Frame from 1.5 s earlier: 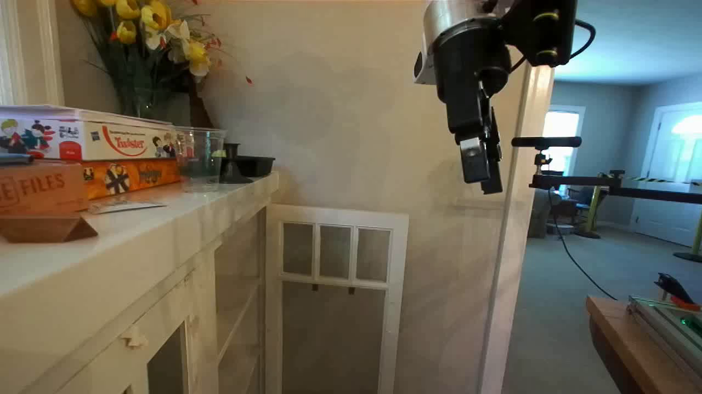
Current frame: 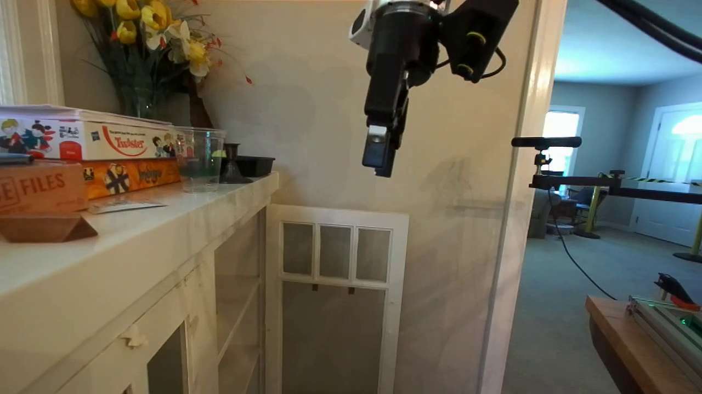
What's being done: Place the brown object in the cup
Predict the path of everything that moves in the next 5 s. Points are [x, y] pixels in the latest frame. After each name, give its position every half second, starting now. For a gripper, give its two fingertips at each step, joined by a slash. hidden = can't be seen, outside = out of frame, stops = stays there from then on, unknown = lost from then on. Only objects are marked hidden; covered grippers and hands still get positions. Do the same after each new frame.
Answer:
brown triangular block: [47, 228] [47, 228] [47, 228] [47, 228] [47, 228] [47, 228] [52, 221] [58, 213] [121, 163] [199, 102] [225, 88]
gripper: [381, 175]/[371, 168] [300, 165]/[285, 163] [223, 147]/[199, 154] [139, 160]/[87, 171] [96, 182]/[25, 200] [65, 209]/outside [27, 228]/outside [47, 219]/[26, 226] [122, 163]/[105, 165] [191, 102]/[178, 99] [218, 84]/[207, 81]

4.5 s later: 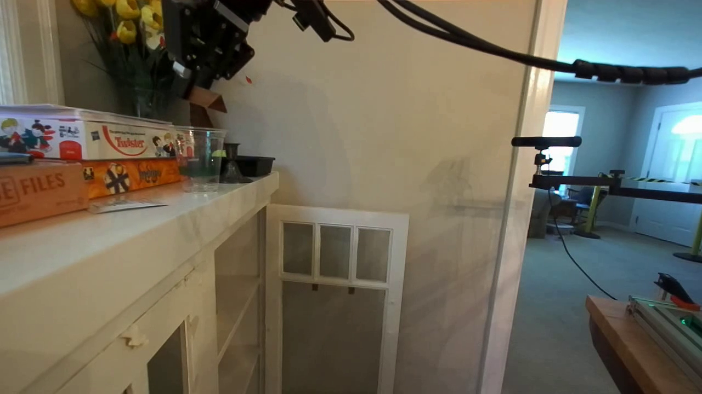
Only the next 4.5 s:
brown triangular block: [204, 99] [227, 87] [208, 98] [187, 92] [188, 105] [187, 122] [187, 151] [193, 172] stops
gripper: [193, 99]/[180, 96] [219, 84]/[208, 81] [200, 91]/[189, 89] [176, 86]/[166, 86] [178, 92]/[168, 92] [177, 113]/[168, 115] [177, 112]/[167, 114] [185, 96]/[151, 98] [227, 42]/[179, 31] [327, 5]/outside

